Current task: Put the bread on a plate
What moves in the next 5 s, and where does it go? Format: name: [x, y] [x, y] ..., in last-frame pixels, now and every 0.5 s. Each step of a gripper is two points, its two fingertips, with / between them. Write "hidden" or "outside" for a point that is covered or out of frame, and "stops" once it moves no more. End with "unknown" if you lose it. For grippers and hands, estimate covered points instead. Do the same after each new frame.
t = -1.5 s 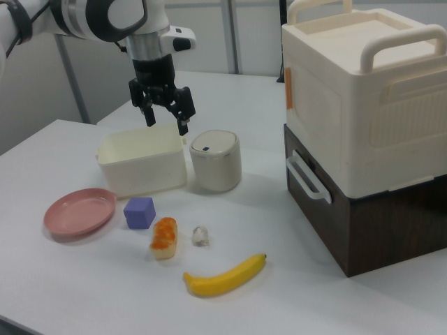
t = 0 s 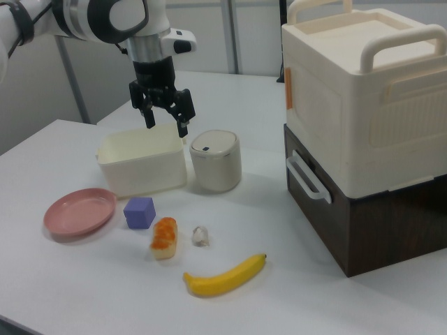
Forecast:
bread roll: [164, 239] [164, 239] [164, 239] [164, 239] [164, 239] [164, 239] [164, 239] [165, 233] [165, 222] [165, 209] [131, 173]
gripper: [184, 137]/[155, 129] [183, 136]/[154, 129] [174, 144]/[142, 141] [173, 178]/[142, 177] [163, 205]/[133, 207] [167, 226]/[139, 230] [175, 233]/[148, 238] [170, 238]/[158, 240] [167, 238]/[165, 238] [169, 211]/[167, 212] [132, 173]/[130, 173]

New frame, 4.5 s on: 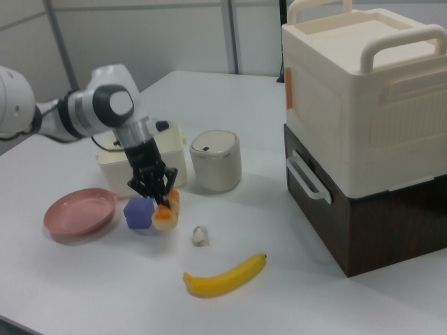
bread roll: [166, 210] [132, 174] [112, 178] [93, 183] [83, 192] [75, 203] [68, 213] [66, 214] stops
gripper: [169, 212]/[167, 213] [134, 174]/[131, 174] [93, 163]/[91, 162] [90, 181]/[88, 181] [93, 195]/[91, 195] [77, 205]/[75, 205] [79, 209]/[65, 209] [86, 207]/[65, 209] [96, 193]/[73, 197] [136, 188]/[107, 193] [172, 160]/[139, 159]

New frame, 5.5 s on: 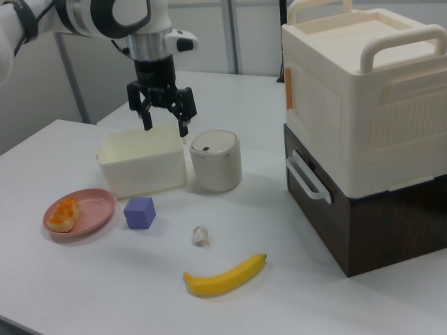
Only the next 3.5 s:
gripper: [185, 136]/[152, 131] [196, 118]/[167, 111] [189, 123]/[162, 117] [186, 130]/[160, 122] [180, 139]/[155, 131] [178, 140]/[153, 132] [172, 140]/[147, 132] [174, 137]/[148, 130]

